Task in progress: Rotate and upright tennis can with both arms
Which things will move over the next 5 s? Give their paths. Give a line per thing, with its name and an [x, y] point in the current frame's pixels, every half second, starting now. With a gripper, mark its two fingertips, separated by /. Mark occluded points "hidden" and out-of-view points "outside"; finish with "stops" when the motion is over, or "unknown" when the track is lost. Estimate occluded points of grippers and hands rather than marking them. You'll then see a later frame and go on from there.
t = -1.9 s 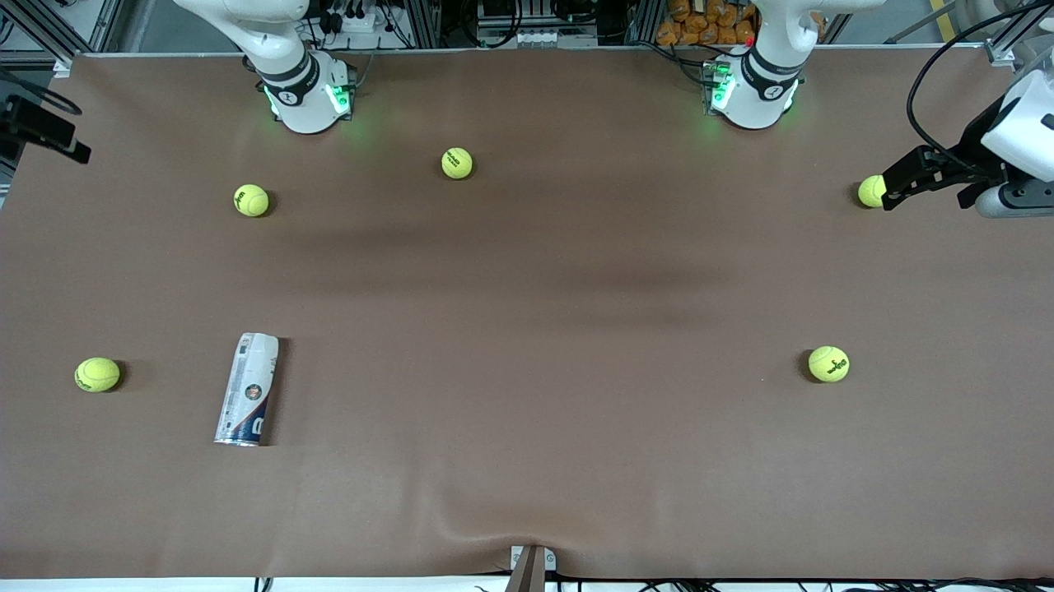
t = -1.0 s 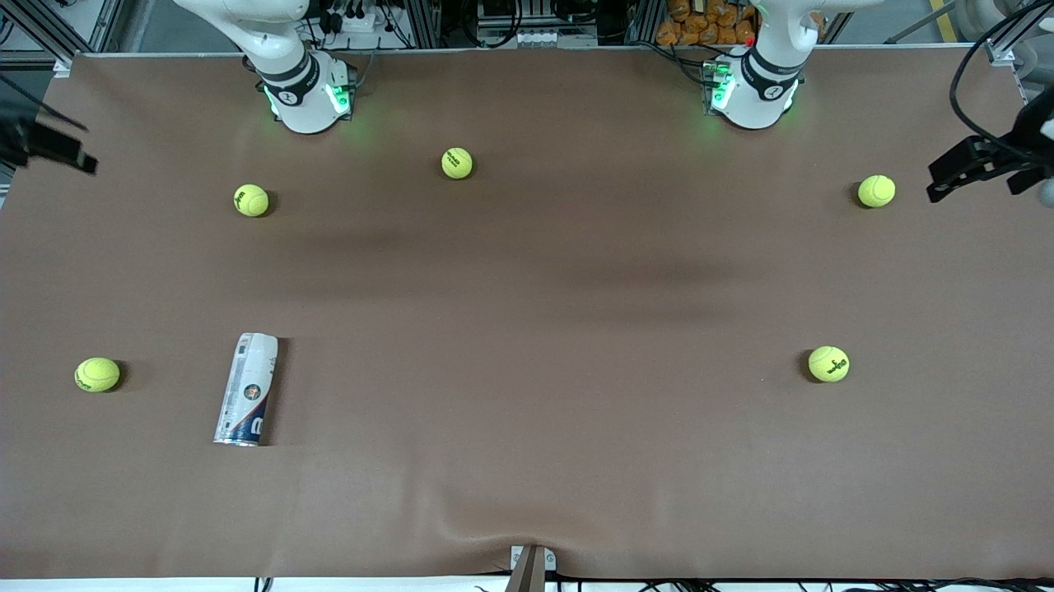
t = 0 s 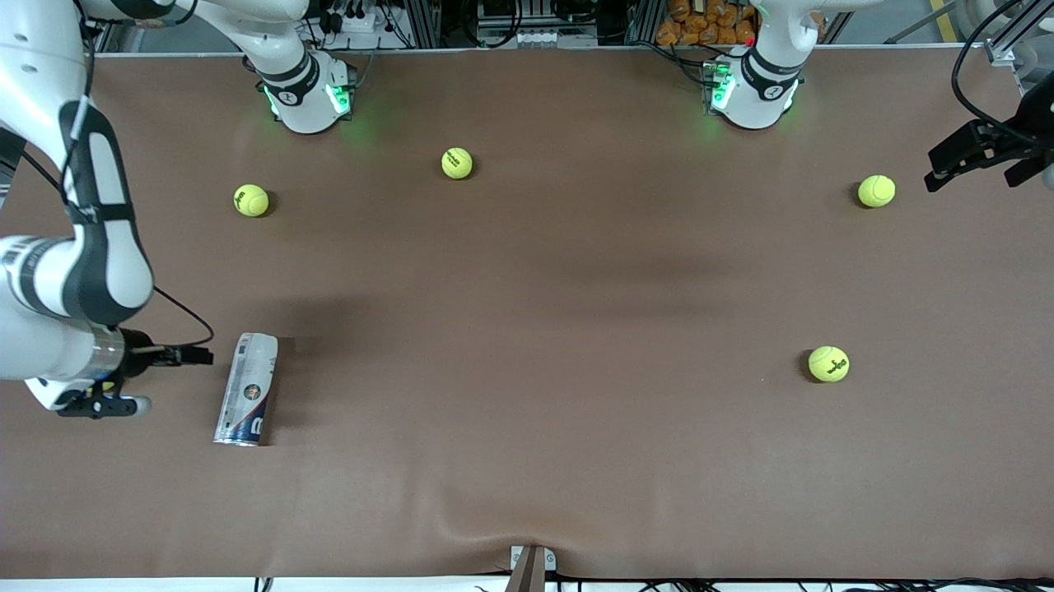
white and blue tennis ball can: [247, 390] [247, 390] [245, 390] [243, 390] [242, 390] [244, 409] [334, 386] [434, 358] [503, 339] [517, 335] [522, 338]
robot's left gripper: [932, 186]/[1006, 181] [933, 186]/[1007, 180] [933, 195]/[1005, 188] [931, 195]/[1003, 189] [919, 196]/[990, 191] [915, 145]/[991, 149] [911, 158]/[985, 155] [890, 219]/[960, 217] [858, 224]/[928, 225] [866, 216]/[936, 217] [851, 211]/[919, 213]
robot's right gripper: [162, 358]/[208, 357] [201, 385]/[244, 383] [215, 385]/[256, 383] [226, 389]/[266, 387] [236, 389]/[264, 388] [234, 410]/[261, 404] [334, 411]/[359, 391] [465, 362]/[472, 334] [520, 350]/[517, 324] stops

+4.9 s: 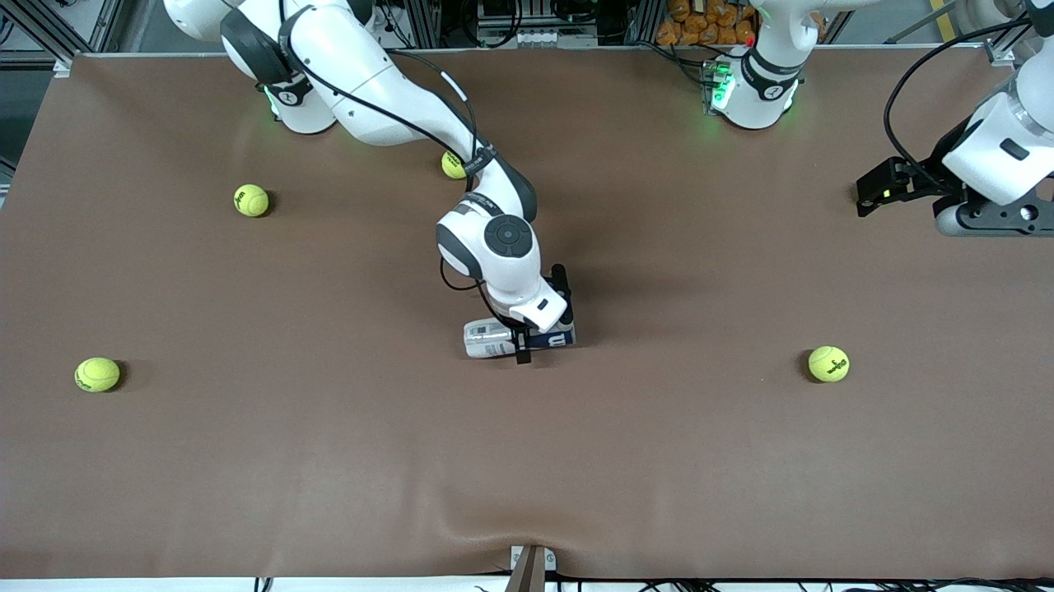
robot's left gripper: [861, 211]/[931, 211] [793, 230]/[849, 236] [691, 301]/[730, 302] [623, 348]/[649, 336] [597, 351]/[618, 335] [587, 343]/[602, 330] [582, 345]/[595, 336] [578, 344]/[587, 338] [561, 337]/[568, 333] [558, 336]/[558, 336] [545, 326]/[546, 326]
robot's right gripper: [522, 354]/[519, 326] [531, 362]/[525, 323] [531, 341]/[528, 298] [471, 357]/[488, 312] [362, 406]/[398, 364] [255, 430]/[305, 393] [179, 408]/[234, 378] [139, 329]/[196, 307] [107, 284]/[167, 271] [64, 236]/[130, 230] [33, 189]/[103, 187]

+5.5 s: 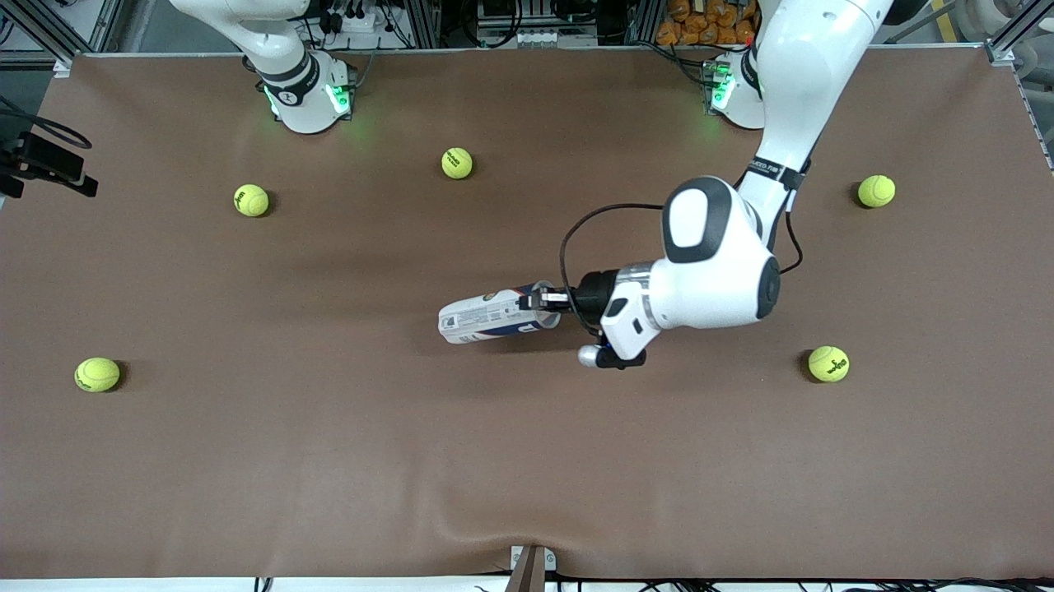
white and blue tennis ball can: [499, 314] [511, 309] [526, 305] [541, 292] [544, 292] [547, 300] stops
robot's left gripper: [521, 304]/[523, 304] [525, 298]/[527, 298] [516, 276]/[518, 276] [526, 265]/[528, 266] [521, 262]/[528, 264] [501, 255]/[539, 269] [528, 259]/[584, 274] [711, 242]/[784, 241] [816, 230]/[892, 227] [842, 214]/[909, 210] [845, 206]/[910, 202]
robot's right gripper: [27, 191]/[95, 190] [16, 193]/[85, 193] [13, 192]/[81, 192] [13, 191]/[82, 192] [15, 189]/[83, 190] [12, 189]/[80, 189] [12, 189]/[80, 190] [4, 193]/[73, 195] outside/[68, 199] [8, 191]/[76, 194] [8, 191]/[76, 194]

